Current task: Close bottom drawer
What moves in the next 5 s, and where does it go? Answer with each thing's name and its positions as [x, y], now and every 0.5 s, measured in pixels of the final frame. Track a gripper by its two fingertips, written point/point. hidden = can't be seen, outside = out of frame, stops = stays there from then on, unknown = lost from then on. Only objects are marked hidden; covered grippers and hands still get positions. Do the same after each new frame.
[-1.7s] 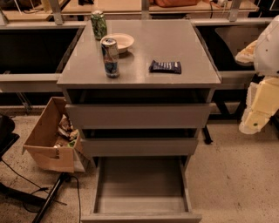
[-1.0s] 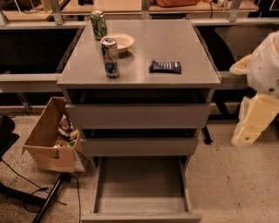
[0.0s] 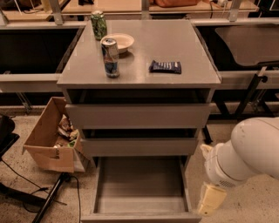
white gripper with yellow fingers: [201, 146]/[201, 213] [201, 153]/[200, 219] [202, 170]/[203, 221] [203, 187]/[207, 221] [204, 194]/[208, 221] [201, 202]/[205, 221] [196, 210]/[198, 221] [191, 214]/[192, 221] [190, 218]/[190, 221] [186, 221]/[186, 221] [182, 221]/[181, 221]

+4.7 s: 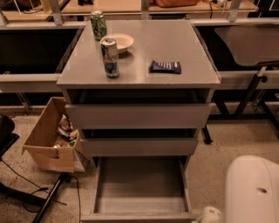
grey drawer: [141, 190] [141, 189] [141, 188] [141, 186] [141, 183] [141, 178] [141, 175] [142, 172] [140, 168] [140, 164] [140, 162]
white gripper with yellow fingers: [185, 221]/[185, 221] [180, 221]/[180, 221] [175, 221]/[175, 221] [170, 220]/[170, 221] [169, 216]/[168, 220] [166, 212]/[166, 215] [167, 206]/[166, 209] [168, 200]/[167, 204] [168, 196]/[167, 199] [168, 191]/[168, 194] [169, 186]/[168, 190]

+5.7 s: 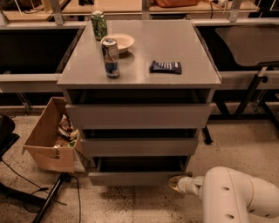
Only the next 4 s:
grey drawer: [140, 160] [140, 160] [140, 159] [140, 157] [140, 153] stops
white gripper with yellow fingers: [170, 180]/[169, 184] [169, 180]/[169, 184] [169, 180]/[168, 189] [169, 176]/[168, 197] [173, 167]/[169, 201] [171, 175]/[169, 196] [178, 193]/[177, 196] [199, 200]/[198, 206] [215, 211]/[214, 220]

